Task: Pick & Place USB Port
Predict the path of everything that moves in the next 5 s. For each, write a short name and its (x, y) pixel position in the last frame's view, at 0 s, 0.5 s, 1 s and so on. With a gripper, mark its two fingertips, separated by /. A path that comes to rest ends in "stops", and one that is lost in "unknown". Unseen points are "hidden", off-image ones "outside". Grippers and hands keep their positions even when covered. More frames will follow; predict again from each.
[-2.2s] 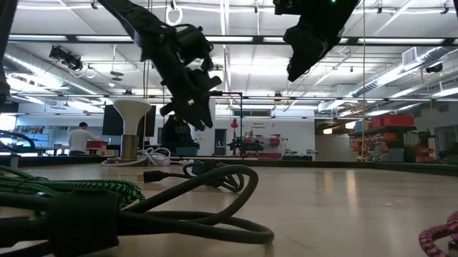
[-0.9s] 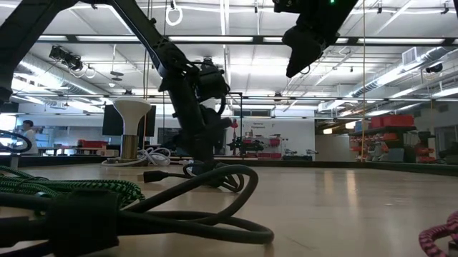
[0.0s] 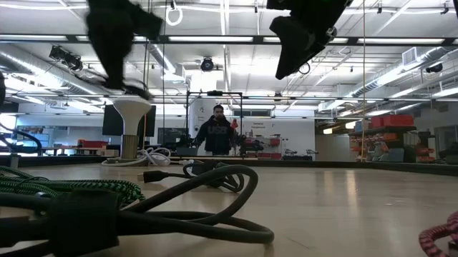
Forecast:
green braided cable: (64, 190) (64, 190) (64, 190) (64, 190) (64, 190) (64, 190) (64, 190) (64, 190) (64, 190) (71, 190) (85, 144)
robot's left gripper: (120, 90)/(120, 90) outside outside outside outside outside outside outside (34, 103)/outside (34, 187)/outside (40, 170)/(32, 171)
robot's right gripper: (279, 78)/(286, 75) (276, 78)/(283, 76) (272, 76)/(280, 75) (268, 79)/(276, 77) (267, 79)/(275, 78) (266, 79)/(275, 77) (266, 79)/(275, 77) (264, 78)/(273, 76) (264, 78)/(272, 78) (258, 74)/(266, 74) (258, 74)/(266, 74)

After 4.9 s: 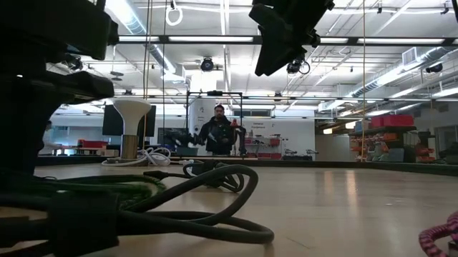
green braided cable: (80, 189) (98, 20) hidden hidden hidden hidden hidden hidden hidden hidden hidden
robot's left gripper: (19, 191)/(7, 194) (114, 8)/(114, 8) outside outside outside outside outside outside outside outside outside
robot's right gripper: (258, 74)/(266, 74) (250, 63)/(259, 64) outside outside outside outside outside outside outside outside outside

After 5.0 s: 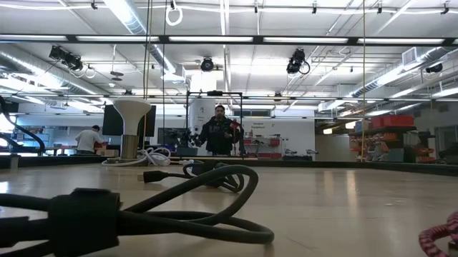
robot's right gripper: outside outside outside outside outside outside outside outside outside outside outside/(436, 133)

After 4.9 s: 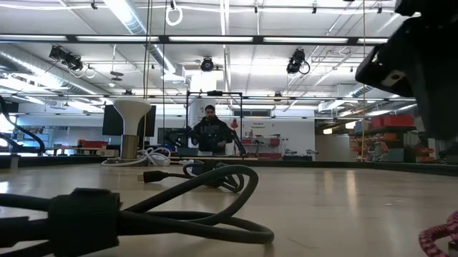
pink braided cable: (445, 237) (445, 237) (439, 234) (416, 216) (401, 170) (419, 53) hidden hidden hidden hidden hidden
robot's right gripper: outside/(441, 128) outside/(452, 148) outside outside outside outside outside outside stops

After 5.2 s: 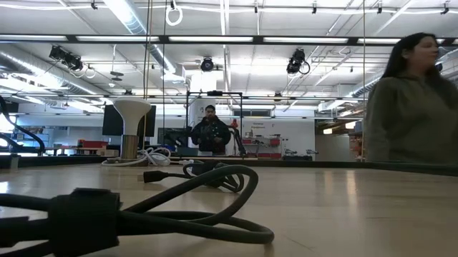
black USB cable: (200, 176) (200, 176) (200, 176) (200, 176) (200, 176) (200, 176) (200, 176) (205, 174) (72, 83) hidden hidden
robot's left gripper: outside outside outside (174, 56)/(168, 56) (203, 122)/(189, 131) (219, 144)/(205, 156) (218, 170)/(205, 184) (213, 182)/(212, 184) (80, 95)/(77, 95) outside outside
robot's right gripper: outside outside (451, 68)/(435, 85) (351, 33)/(340, 56) (335, 40)/(325, 59) (333, 39)/(324, 58) (332, 40)/(323, 58) (332, 40)/(323, 58) (329, 51)/(320, 66) (315, 62)/(307, 72) (297, 71)/(292, 80)

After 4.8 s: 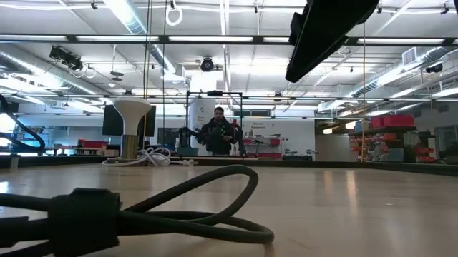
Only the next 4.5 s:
robot's left gripper: outside outside outside outside outside outside outside (14, 123)/outside (36, 151)/outside (10, 221)/outside

